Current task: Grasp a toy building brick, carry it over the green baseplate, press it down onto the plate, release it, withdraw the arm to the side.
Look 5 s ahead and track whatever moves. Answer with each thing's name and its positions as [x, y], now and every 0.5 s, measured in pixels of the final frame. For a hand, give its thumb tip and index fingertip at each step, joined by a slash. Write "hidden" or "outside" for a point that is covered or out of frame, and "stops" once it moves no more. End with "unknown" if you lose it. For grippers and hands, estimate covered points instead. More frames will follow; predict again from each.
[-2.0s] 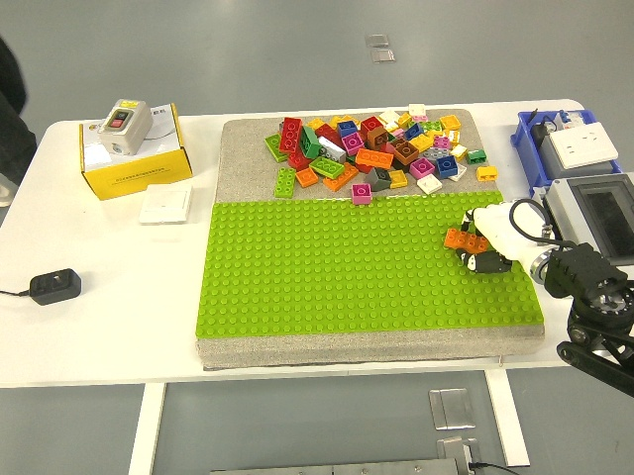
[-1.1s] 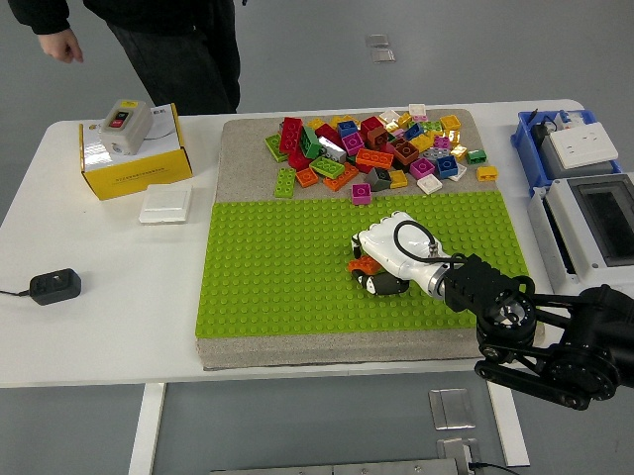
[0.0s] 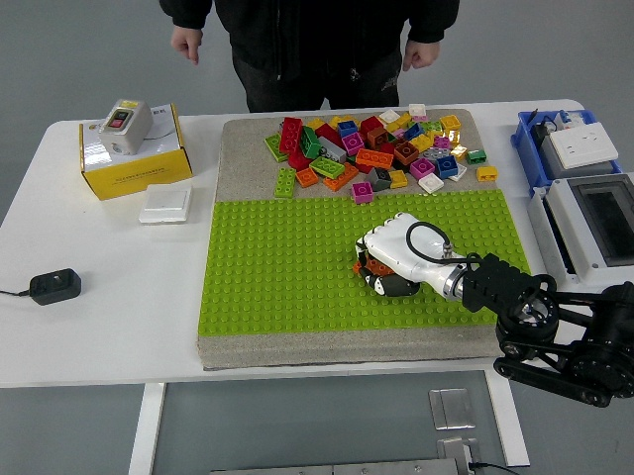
white five-fingered robot hand: [363, 270]/[363, 263] [378, 266]/[373, 252] [385, 253]/[374, 208] [382, 255]/[377, 204] [384, 201]/[395, 149] [341, 220]/[342, 202] [337, 247]/[321, 242] [327, 254]/[332, 247] [340, 256]/[346, 247] [344, 252]/[351, 243] [347, 248]/[354, 240]
human hand on the left: [196, 63]/[188, 57] [252, 58]/[244, 54] [249, 77]/[240, 73] [249, 83]/[241, 79] stops
human hand on the right: [405, 69]/[414, 66] [461, 88]/[472, 85] [436, 96]/[446, 93] [436, 95]/[446, 93] [433, 95]/[443, 93] stops

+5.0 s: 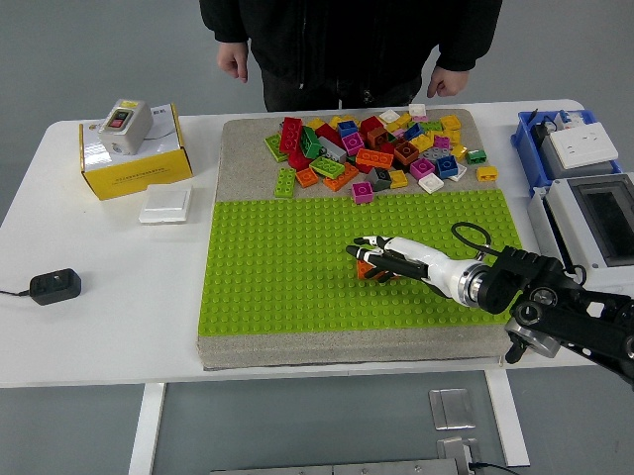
white five-fingered robot hand: [347, 248]/[354, 240] [341, 252]/[347, 244] [336, 243]/[342, 235] [336, 230]/[343, 217] [337, 234]/[347, 218] [342, 255]/[354, 261] [358, 260]/[370, 263] [363, 261]/[374, 264] [362, 259]/[373, 262] [362, 265]/[372, 266] [365, 260]/[377, 264]
human hand on the left: [245, 81]/[237, 77] [246, 80]/[238, 76] [247, 80]/[238, 76] [247, 80]/[239, 76] [247, 80]/[239, 76] [247, 80]/[239, 76] [247, 80]/[239, 76] [247, 82]/[239, 78] [249, 91]/[240, 87] stops

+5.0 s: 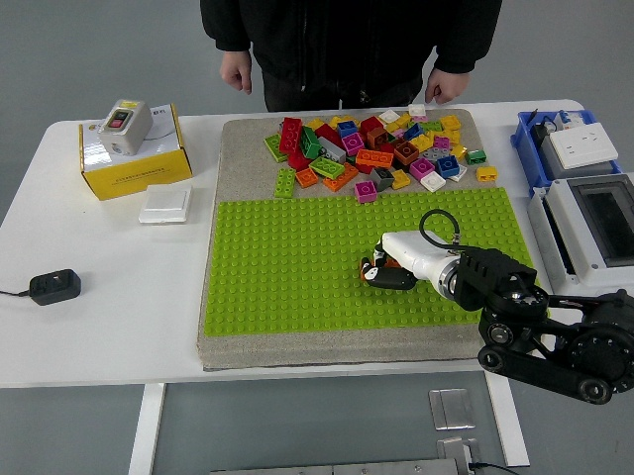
white five-fingered robot hand: [365, 260]/[377, 264] [362, 264]/[375, 269] [362, 241]/[374, 246] [399, 192]/[404, 190] [453, 155]/[449, 145] [458, 118]/[453, 105] [499, 90]/[493, 76] [549, 113]/[548, 98] [507, 136]/[524, 108] [473, 128]/[489, 90] [492, 132]/[498, 101]
human hand on the left: [250, 93]/[241, 89] [250, 92]/[241, 88] [250, 92]/[241, 88] [249, 82]/[240, 78] [231, 70]/[223, 69] [190, 82]/[185, 88] outside outside outside outside outside

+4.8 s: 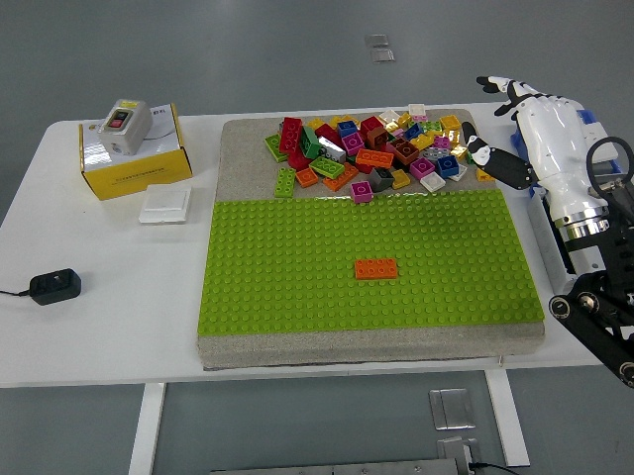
white five-fingered robot hand: [467, 124]/[477, 80] [529, 143]/[530, 133] [516, 146]/[531, 115] [506, 141]/[527, 100] [500, 127]/[521, 84] [495, 122]/[514, 84] [502, 121]/[518, 88] [525, 119]/[543, 87] [553, 107]/[570, 79] [587, 81]/[603, 59] [611, 72]/[625, 51]

